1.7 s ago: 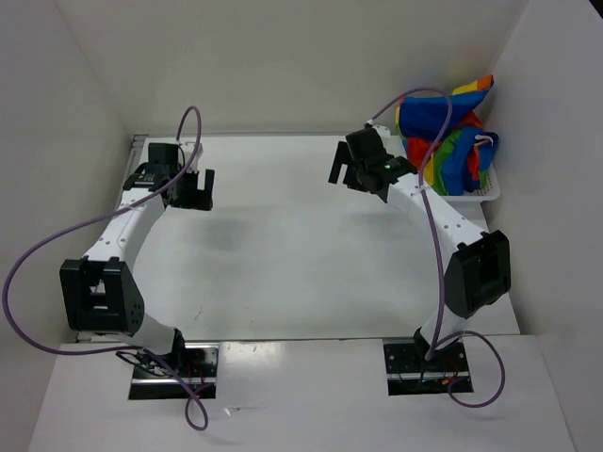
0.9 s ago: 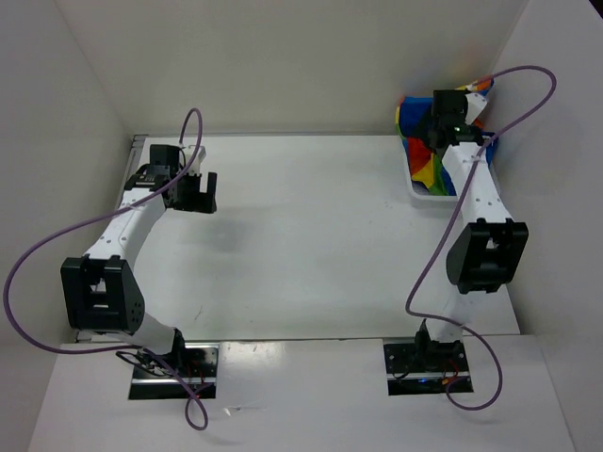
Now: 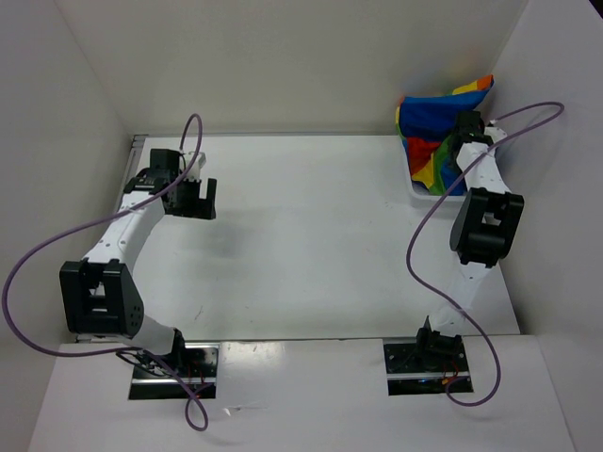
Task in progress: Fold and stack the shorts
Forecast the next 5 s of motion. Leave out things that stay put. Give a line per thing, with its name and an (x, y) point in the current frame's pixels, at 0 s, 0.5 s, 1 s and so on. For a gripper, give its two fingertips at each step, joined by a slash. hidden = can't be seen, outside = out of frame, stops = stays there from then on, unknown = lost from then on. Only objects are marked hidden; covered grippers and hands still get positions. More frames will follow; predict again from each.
rainbow striped shorts: (446, 140) (446, 140) (446, 140) (426, 116) (406, 91) (342, 195) (313, 257) (309, 269) (308, 271) (307, 270) (290, 232)
robot's left gripper: (185, 212)/(214, 215) (184, 212)/(213, 216) (183, 215)/(213, 218) (182, 216)/(212, 219) (181, 177)/(211, 181) (152, 157)/(185, 159) (156, 155)/(188, 157) (184, 235)/(211, 235) (195, 273)/(219, 272) (202, 286)/(218, 286) (204, 236)/(204, 236)
robot's right gripper: (460, 176)/(465, 179) (448, 163)/(469, 180) (458, 163)/(463, 167) (454, 154)/(454, 154) (447, 6)/(447, 6) (388, 11)/(389, 11) (403, 78)/(433, 97) (391, 191)/(402, 197) (271, 234)/(293, 233) (273, 222)/(292, 222) (272, 176)/(272, 176)

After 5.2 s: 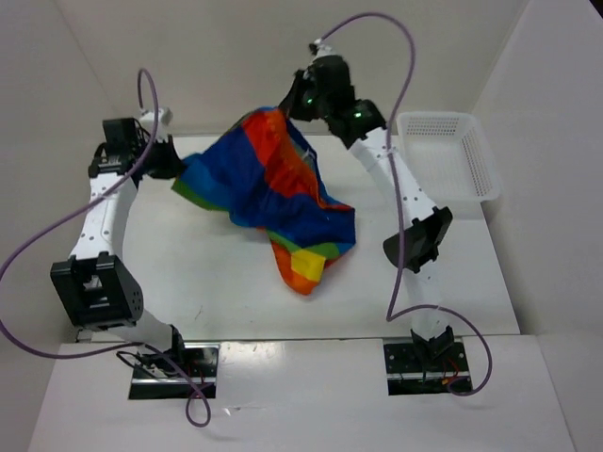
rainbow striped shorts: (271, 190) (240, 154) (213, 172) (208, 174) (204, 175) (204, 175) (204, 175) (204, 177) (206, 183) (215, 195) (223, 203)
robot's left gripper: (186, 168)/(186, 168) (142, 100)/(142, 100) (152, 152)/(173, 154) (125, 188)/(154, 181) (132, 193)/(159, 187) (138, 198)/(165, 192) (139, 197)/(165, 191) (139, 197)/(165, 191) (139, 193)/(166, 188) (141, 191)/(167, 187) (146, 189)/(172, 186)
robot's right gripper: (281, 106)/(281, 106) (375, 42)/(375, 42) (394, 154)/(405, 159) (269, 201)/(293, 202) (233, 198)/(249, 203) (235, 194)/(248, 204) (227, 187)/(233, 192) (240, 199)/(240, 199) (258, 163)/(258, 163) (284, 158)/(284, 158) (298, 169)/(298, 169)

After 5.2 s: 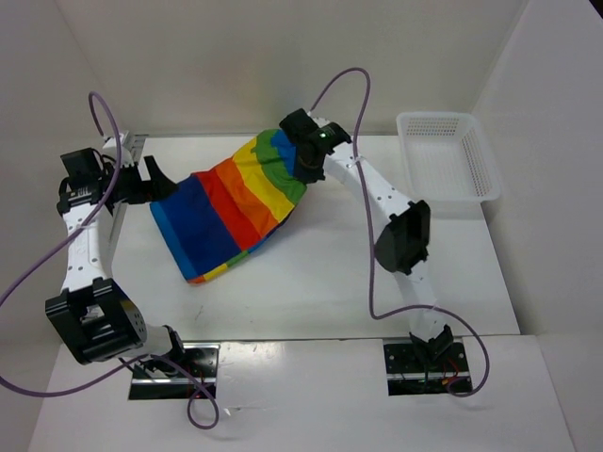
rainbow striped shorts: (226, 205) (241, 213) (252, 219) (256, 221) stops
robot's left gripper: (152, 188)/(177, 186) (161, 189)/(186, 188) (188, 214)/(211, 214) (189, 233)/(213, 232) (185, 260)/(210, 259) (190, 296)/(215, 295) (195, 295)/(219, 298) (188, 290)/(214, 294) (169, 245)/(198, 244) (167, 264)/(197, 264) (183, 290)/(210, 289)
robot's right gripper: (306, 182)/(306, 182) (327, 208)/(327, 208) (326, 214)/(326, 214) (326, 217)/(326, 217) (329, 226)/(329, 226) (327, 226)/(327, 226) (330, 232)/(330, 232) (331, 238)/(331, 238) stops

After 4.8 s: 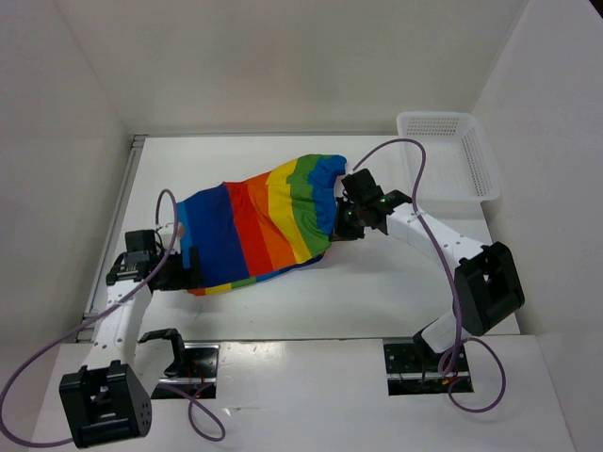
rainbow striped shorts: (258, 223) (258, 223) (258, 223) (258, 222) (260, 213) (260, 212) (260, 212) (257, 188) (262, 156) (268, 151) (270, 181)
robot's left gripper: (175, 282)/(203, 280) (184, 285)/(210, 285) (191, 291)/(213, 293) (191, 289)/(206, 289) (184, 248)/(184, 248) (182, 237)/(182, 237) (184, 236)/(184, 236) (179, 198)/(179, 198) (146, 92)/(146, 92) (125, 58)/(125, 58) (130, 59)/(130, 59)
robot's right gripper: (331, 238)/(331, 238) (331, 238)/(331, 238) (330, 239)/(330, 239) (329, 238)/(329, 238) (319, 237)/(343, 242) (325, 244)/(344, 259) (322, 242)/(329, 250) (330, 188)/(330, 188) (355, 103)/(355, 103) (405, 103)/(405, 103) (418, 124)/(418, 124)

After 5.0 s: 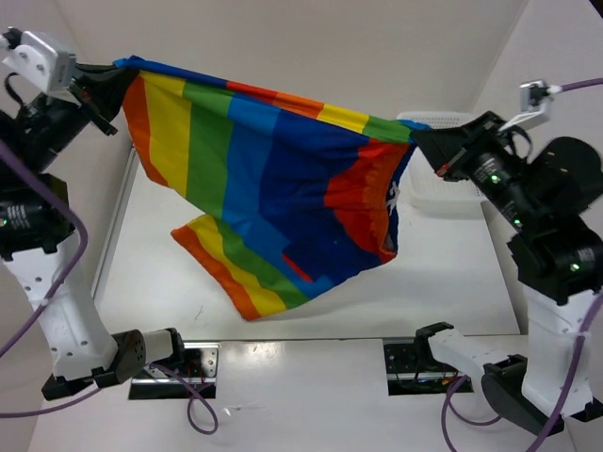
rainbow striped shorts: (270, 183) (269, 220) (264, 219) (271, 238) (271, 253) (277, 259) (278, 260) (278, 259) (277, 240) (274, 234) (277, 234)
robot's left gripper: (134, 62)/(134, 62) (178, 121)/(178, 121) (179, 126)/(179, 126) (198, 193)/(198, 193) (208, 245)/(208, 245) (210, 277)/(231, 294) (206, 257)/(226, 263) (210, 268)/(229, 271) (216, 225)/(234, 227) (203, 184)/(224, 187) (206, 194)/(227, 197)
robot's right gripper: (414, 128)/(414, 128) (353, 154)/(353, 154) (336, 145)/(336, 145) (352, 186)/(352, 186) (364, 206)/(364, 206) (364, 229)/(384, 239) (354, 223)/(377, 235) (357, 224)/(372, 231) (350, 241)/(354, 244) (343, 228)/(366, 238) (349, 237)/(349, 237)

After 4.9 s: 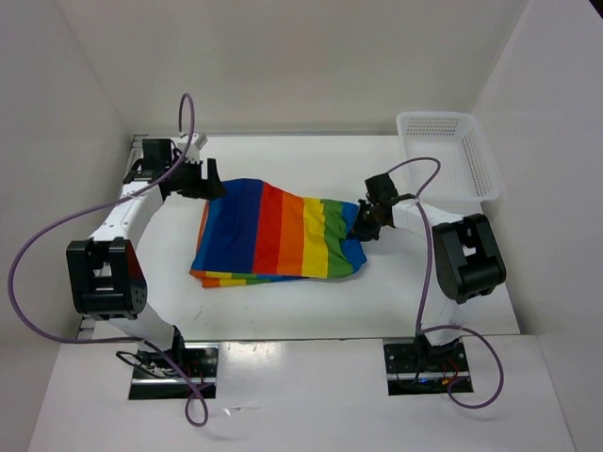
rainbow striped shorts: (274, 234) (288, 231) (302, 220) (309, 208) (304, 209) (293, 212) (287, 213) (285, 213) stops
robot's left gripper: (205, 189)/(226, 192) (221, 223)/(241, 227) (217, 223)/(237, 226) (233, 226)/(248, 230) (249, 226)/(257, 228) (250, 226)/(257, 228) (248, 226)/(255, 228) (243, 225)/(251, 227) (235, 222)/(242, 223) stops
robot's right gripper: (348, 238)/(349, 239) (364, 227)/(364, 227) (372, 205)/(372, 205) (368, 185)/(368, 185) (347, 180)/(347, 180) (292, 187)/(292, 187) (259, 184)/(274, 185) (278, 190)/(280, 190) (260, 228)/(281, 223) (273, 230)/(273, 229) (268, 226)/(268, 226)

